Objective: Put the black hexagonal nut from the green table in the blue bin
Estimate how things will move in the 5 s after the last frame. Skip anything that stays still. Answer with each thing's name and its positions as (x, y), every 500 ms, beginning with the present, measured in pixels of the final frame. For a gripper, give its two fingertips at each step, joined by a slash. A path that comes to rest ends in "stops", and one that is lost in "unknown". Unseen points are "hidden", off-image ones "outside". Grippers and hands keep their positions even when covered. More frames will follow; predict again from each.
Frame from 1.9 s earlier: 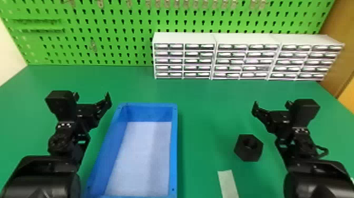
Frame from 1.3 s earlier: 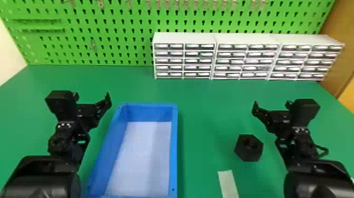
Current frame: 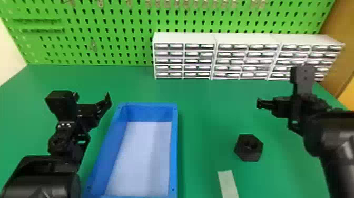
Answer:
black hexagonal nut: (248, 148) (248, 148) (248, 148) (248, 148) (248, 148) (248, 148) (248, 148) (248, 148) (247, 146) (249, 139) (251, 117)
robot's right gripper: (260, 100)/(289, 99) (260, 109)/(287, 105) (259, 124)/(282, 116) (249, 134)/(269, 124) (248, 141)/(267, 132) (248, 144)/(265, 135) (247, 146)/(261, 138) (249, 145)/(256, 141) (250, 144)/(253, 141) (251, 138)/(254, 136) (255, 116)/(258, 113)

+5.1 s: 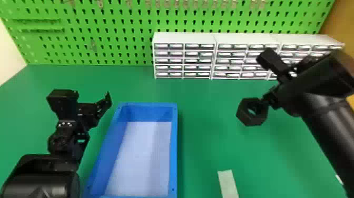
black hexagonal nut: (252, 112) (227, 96) (205, 89) (183, 93) (159, 111) (145, 124) (144, 128) (147, 128) stops
robot's right gripper: (254, 109)/(257, 107) (230, 92)/(233, 89) (208, 85)/(211, 82) (185, 81)/(188, 78) (155, 100)/(158, 97) (146, 121)/(149, 117) (145, 123)/(149, 118) (144, 127)/(155, 113) (144, 128)/(156, 111) (146, 122)/(159, 106) (158, 103)/(172, 88)

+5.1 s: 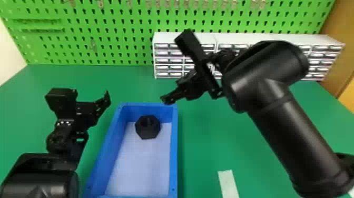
robot's right gripper: (162, 99)/(176, 84) (181, 82)/(196, 71) (200, 74)/(216, 66) (223, 71)/(240, 67) (232, 76)/(251, 75) (238, 84)/(259, 84) (244, 89)/(266, 90) (245, 93)/(268, 94) stops

